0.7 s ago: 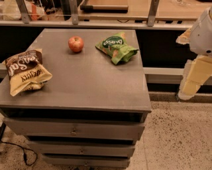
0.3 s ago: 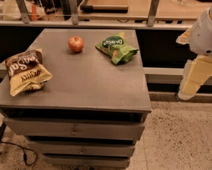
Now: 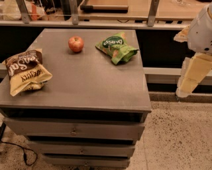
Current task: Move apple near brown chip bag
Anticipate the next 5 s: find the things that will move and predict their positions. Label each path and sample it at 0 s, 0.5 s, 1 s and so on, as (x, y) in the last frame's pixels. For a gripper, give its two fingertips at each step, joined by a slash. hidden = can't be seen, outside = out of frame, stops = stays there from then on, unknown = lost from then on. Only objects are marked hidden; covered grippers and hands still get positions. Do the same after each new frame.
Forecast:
robot gripper: (183, 95)/(178, 92) (165, 89)/(161, 86) (151, 80)/(147, 77) (142, 72)/(139, 69) (141, 70)/(138, 67) (126, 70)/(124, 67) (104, 68)/(102, 65) (86, 65)/(85, 62) (76, 61)/(74, 58) (67, 58)/(66, 55) (64, 55)/(63, 51)

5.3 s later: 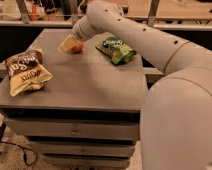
red apple: (76, 44) (76, 44) (76, 44) (76, 43) (77, 41) (74, 42) (73, 42) (70, 54) (63, 71) (59, 75) (59, 75)
robot gripper: (61, 51)/(60, 48) (65, 51)/(64, 47) (69, 51)/(69, 46) (73, 51)/(72, 44) (76, 49)/(75, 41) (74, 51)/(72, 41) (75, 51)/(72, 42) (74, 63)/(71, 53) (67, 80)/(65, 68) (64, 85)/(62, 73) (63, 86)/(61, 73)

